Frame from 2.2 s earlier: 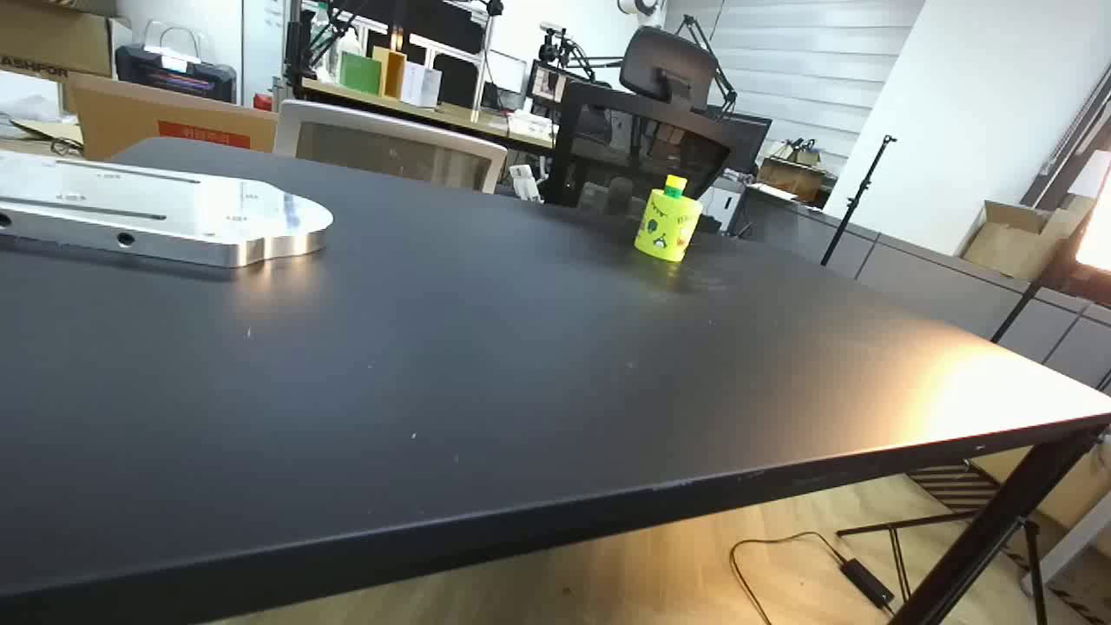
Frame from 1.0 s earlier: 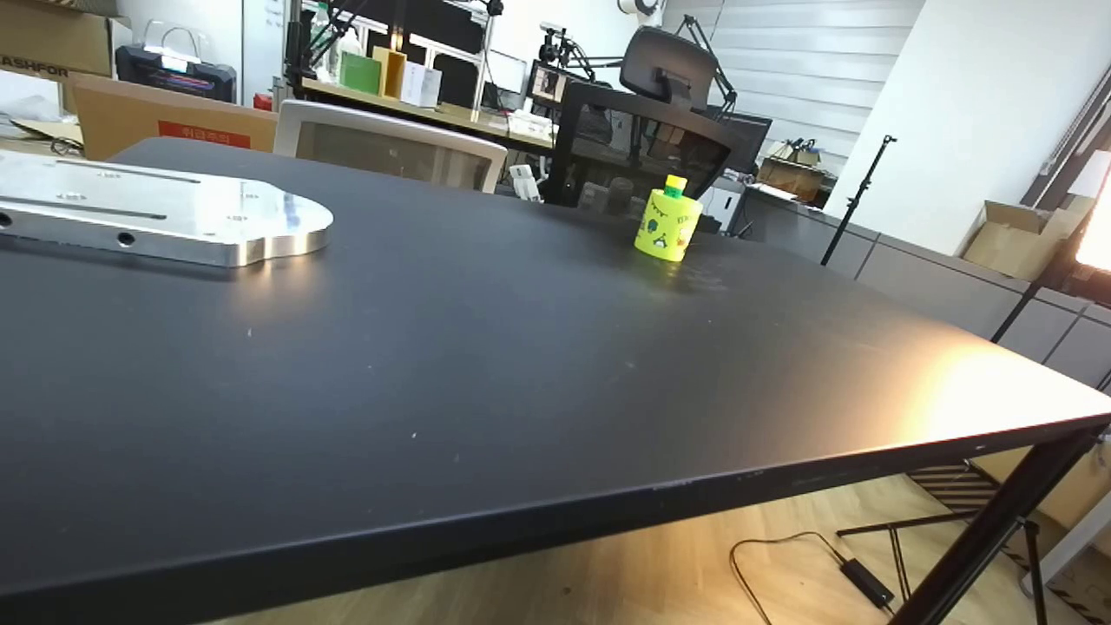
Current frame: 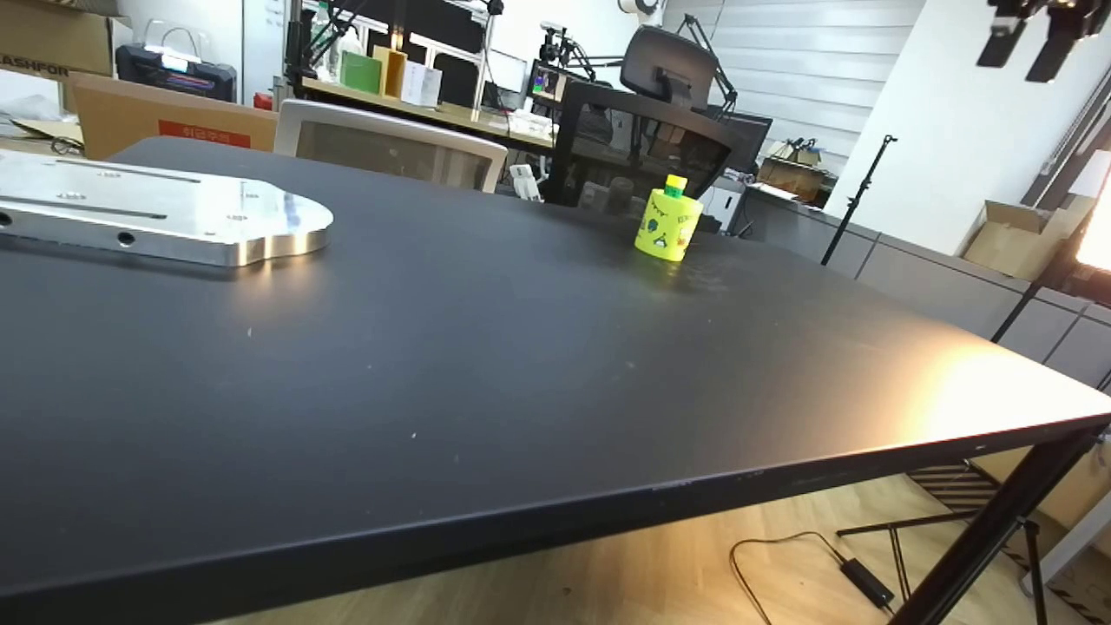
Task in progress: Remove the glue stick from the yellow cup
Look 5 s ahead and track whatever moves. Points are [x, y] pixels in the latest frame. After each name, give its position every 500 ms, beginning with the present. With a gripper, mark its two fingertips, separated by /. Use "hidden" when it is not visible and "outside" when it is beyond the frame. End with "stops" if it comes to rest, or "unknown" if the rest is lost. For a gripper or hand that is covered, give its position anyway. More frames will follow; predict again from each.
gripper: [1035, 79]/[991, 66] [919, 118]/[874, 109] [897, 120]/[852, 113] [892, 122]/[848, 114] [824, 124]/[783, 116] [763, 108]/[723, 101] [725, 111]/[686, 99] [701, 142]/[664, 129] [693, 168]/[657, 157] [690, 185]/[660, 177] [686, 194]/[672, 191]

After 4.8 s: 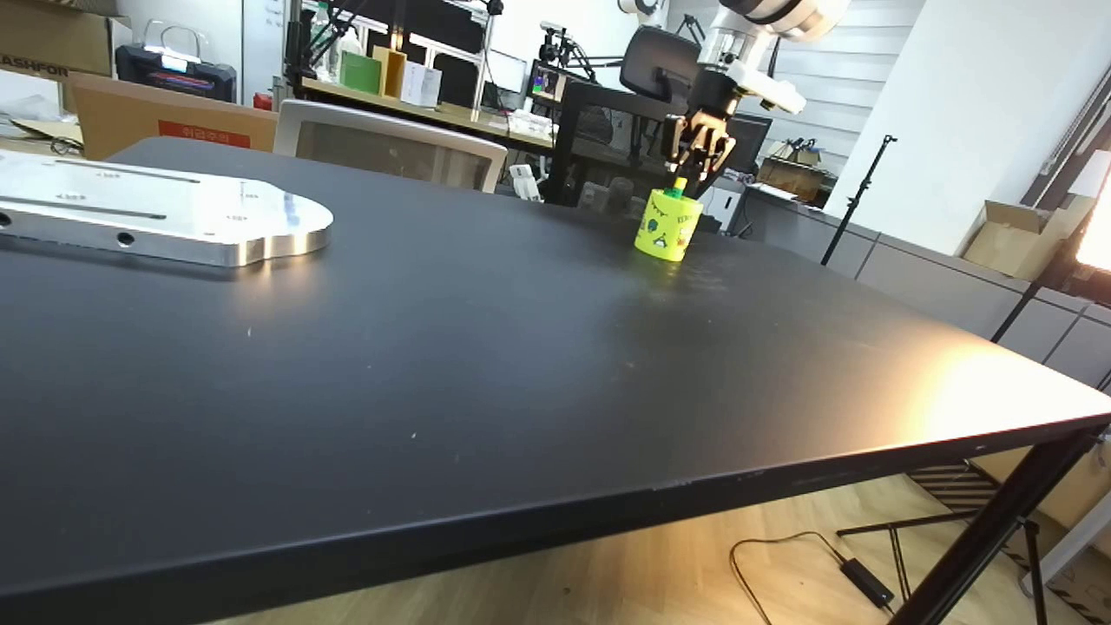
green and yellow glue stick: [668, 214] [673, 204] [692, 147] [717, 118] [738, 118] [779, 134] [823, 151] [856, 185] [853, 218] [847, 251] [842, 272]
gripper: [687, 193]/[667, 188] [689, 186]/[676, 183] [706, 128]/[694, 124] [735, 95]/[722, 91] [757, 93]/[744, 89] [793, 102]/[781, 98] [847, 120]/[836, 117] [882, 164]/[872, 162] [883, 198]/[872, 196] [873, 229]/[862, 228] [866, 250]/[854, 249]

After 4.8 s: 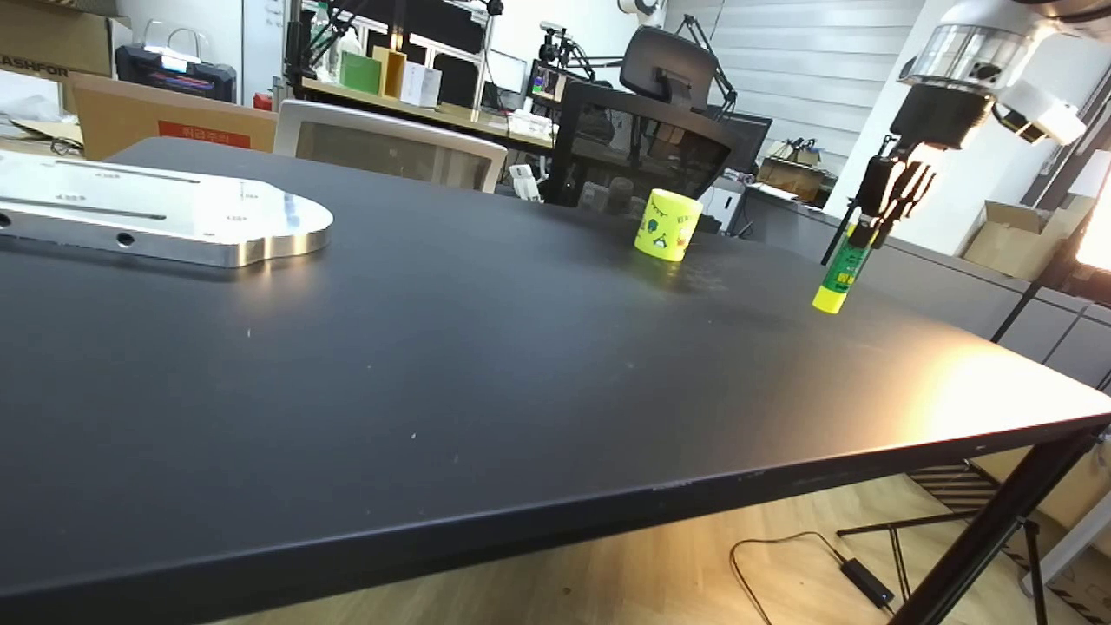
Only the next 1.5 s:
gripper: [868, 244]/[856, 244] [863, 256]/[852, 256] [860, 267]/[848, 267] [870, 250]/[846, 248]

